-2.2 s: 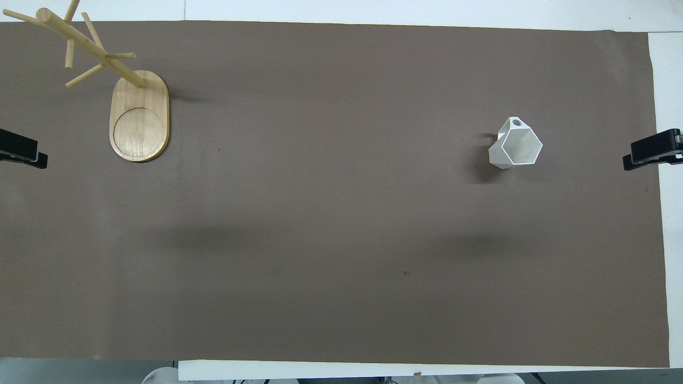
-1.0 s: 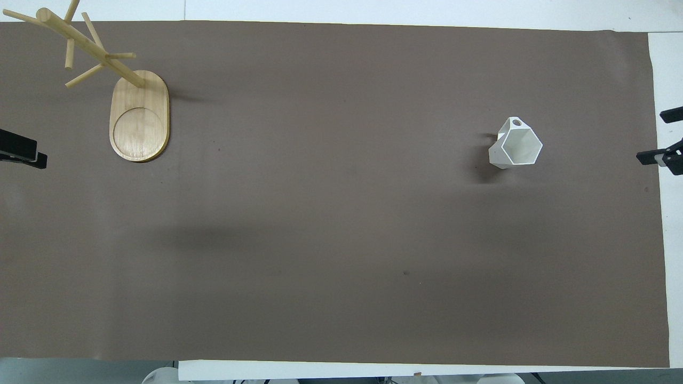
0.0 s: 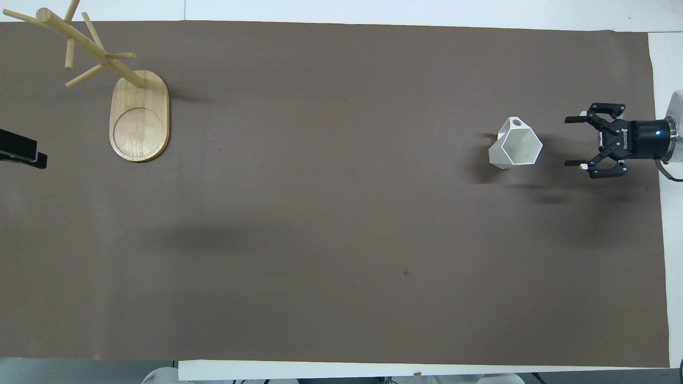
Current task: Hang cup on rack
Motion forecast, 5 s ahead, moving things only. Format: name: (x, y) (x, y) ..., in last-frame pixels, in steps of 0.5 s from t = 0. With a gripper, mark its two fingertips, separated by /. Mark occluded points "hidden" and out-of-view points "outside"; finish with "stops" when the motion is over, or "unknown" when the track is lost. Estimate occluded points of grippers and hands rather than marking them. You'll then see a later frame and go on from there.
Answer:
white hexagonal cup: (515, 144) (515, 144) (515, 144) (515, 144) (515, 144) (514, 144) (512, 144) (455, 112) (350, 93) (267, 122) (241, 131)
robot's left gripper: (31, 161)/outside (31, 161)/outside (31, 161)/outside (31, 161)/outside (31, 161)/outside (31, 161)/outside (31, 161)/outside (31, 161)/outside (33, 161)/outside (91, 130)/(33, 137) (214, 119)/(166, 138)
robot's right gripper: (566, 118)/(566, 158) (549, 134)/(549, 172) (535, 136)/(535, 174) (518, 129)/(518, 166) (514, 131)/(513, 168) (503, 131)/(503, 168) (493, 135)/(492, 167) (446, 106)/(445, 138) (330, 78)/(321, 112) (260, 120)/(252, 155) (241, 120)/(231, 156)

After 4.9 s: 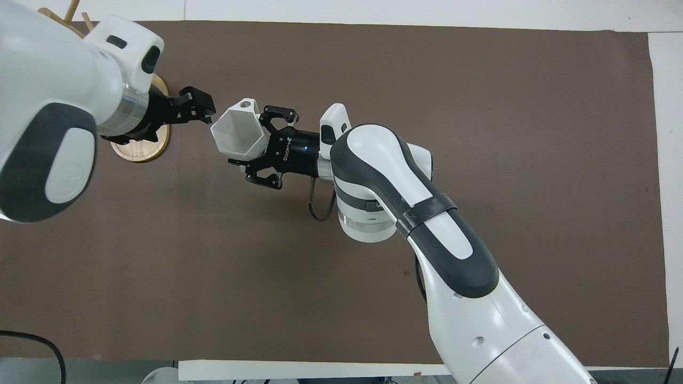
white hexagonal cup: (240, 131) (244, 128) (246, 128) (242, 118) (227, 93) (192, 69) (163, 52) (156, 58) (148, 68) (139, 71) (134, 74)
robot's left gripper: (200, 116)/(150, 134) (223, 121)/(178, 143) (226, 137)/(215, 143) (224, 137)/(222, 138) (201, 99)/(199, 101) (171, 91)/(170, 92) (146, 69)/(145, 71) (141, 75)/(140, 77) (138, 86)/(137, 88) (115, 96)/(113, 101) (67, 93)/(44, 129)
robot's right gripper: (239, 123)/(230, 158) (243, 119)/(233, 154) (244, 118)/(234, 153) (249, 113)/(237, 153) (314, 90)/(305, 133) (464, 106)/(467, 146) (583, 112)/(573, 151) (628, 138)/(591, 163) (635, 159)/(580, 162) (664, 176)/(609, 170) (676, 182)/(618, 174)

